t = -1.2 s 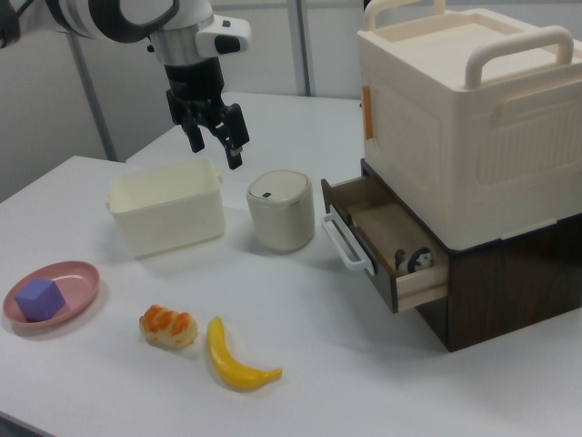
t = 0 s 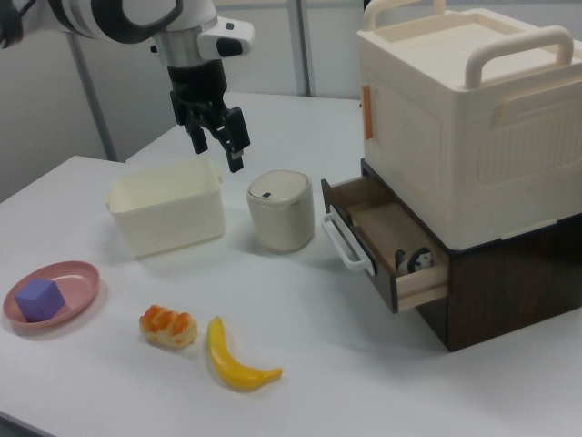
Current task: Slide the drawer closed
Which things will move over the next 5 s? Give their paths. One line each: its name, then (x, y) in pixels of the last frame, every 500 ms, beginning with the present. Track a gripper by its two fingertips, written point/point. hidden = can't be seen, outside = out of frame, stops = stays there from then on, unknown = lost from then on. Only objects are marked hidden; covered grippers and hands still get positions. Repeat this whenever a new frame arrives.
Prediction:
dark wooden drawer with white handle: (384, 241) (384, 241) (384, 241) (384, 241) (384, 241) (388, 240) (400, 237) (417, 232) (423, 230) (427, 229) (430, 228)
black robot gripper: (201, 151)/(236, 169) (202, 153)/(237, 172) (203, 157)/(238, 176) (229, 196)/(252, 209) (255, 236)/(267, 241) (292, 264)/(297, 266) (345, 277)/(350, 279) (365, 264)/(371, 263) (372, 261)/(377, 260) (377, 260)/(382, 259) (361, 253)/(367, 252)

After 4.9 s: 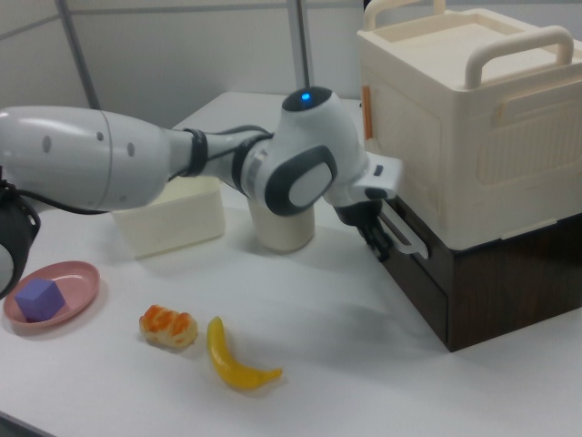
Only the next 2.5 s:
black robot gripper: (380, 259)/(386, 258) (310, 236)/(316, 236) (240, 214)/(246, 214) (213, 190)/(224, 196) (210, 166)/(229, 180) (207, 142)/(235, 165)

